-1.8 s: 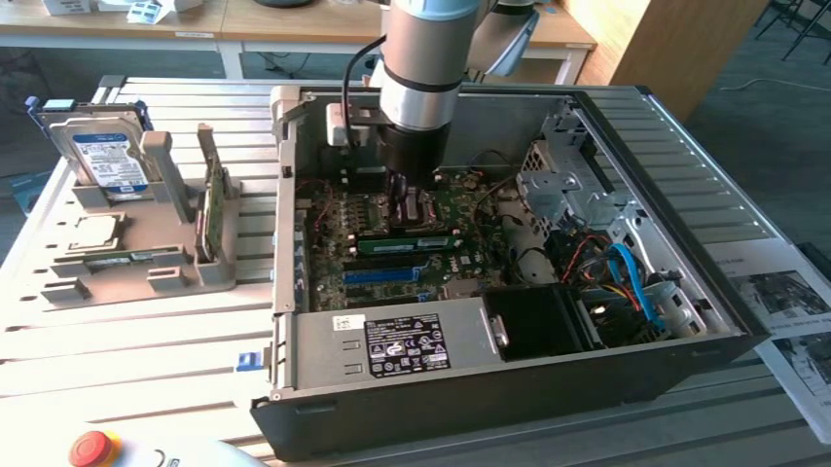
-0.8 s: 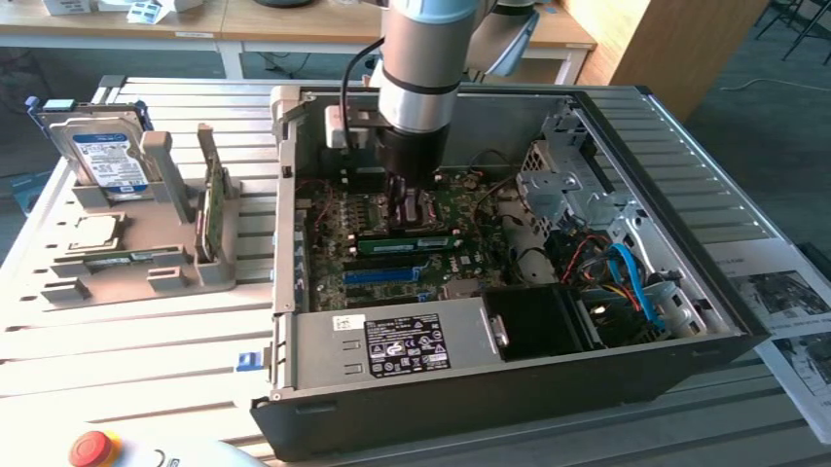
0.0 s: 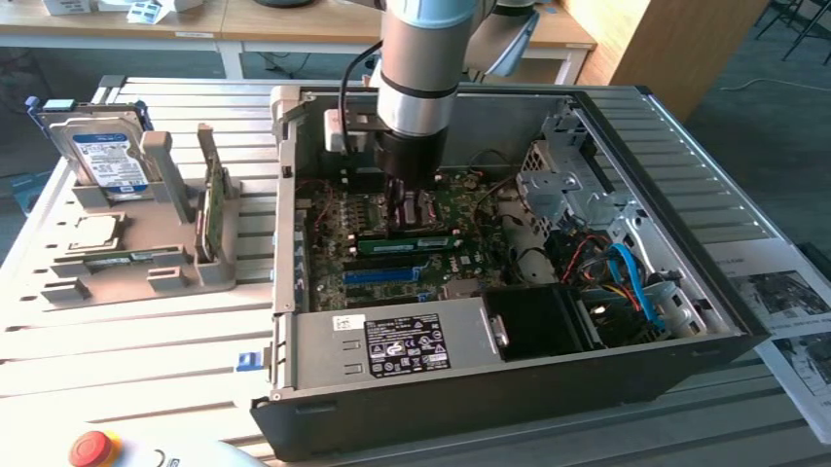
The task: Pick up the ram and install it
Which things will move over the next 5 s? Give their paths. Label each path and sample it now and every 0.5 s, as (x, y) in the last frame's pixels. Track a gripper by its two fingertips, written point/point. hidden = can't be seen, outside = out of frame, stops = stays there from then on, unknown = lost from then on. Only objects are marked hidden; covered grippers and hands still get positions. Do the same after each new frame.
gripper: (392, 238)/(392, 238) (392, 238)/(392, 239) (392, 239)/(392, 239) (391, 239)/(392, 240) (392, 238)/(392, 239) (392, 234)/(392, 235) (393, 229)/(393, 229) (393, 222)/(393, 223) (394, 215)/(394, 216) (395, 209)/(395, 210) (396, 201)/(396, 201)

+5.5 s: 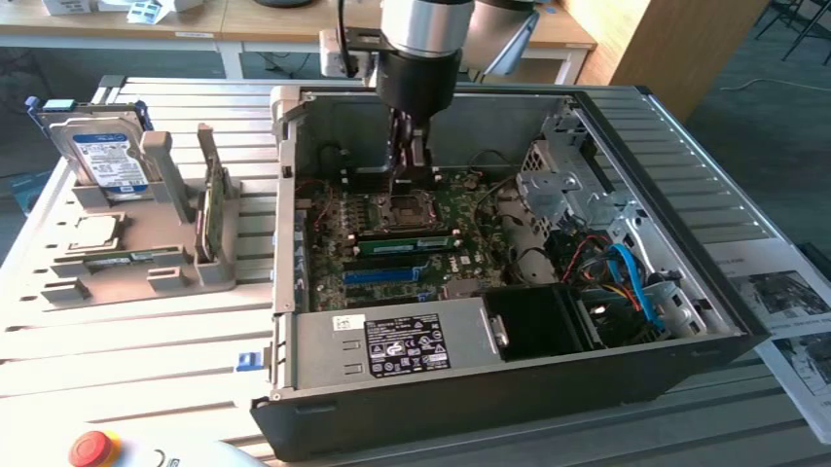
gripper: (397, 193)/(397, 194) (398, 185)/(398, 186) (399, 177)/(399, 178) (400, 169)/(400, 170) (400, 163)/(400, 164) (400, 163)/(400, 163) (425, 166)/(425, 166) (435, 167)/(435, 167) stops

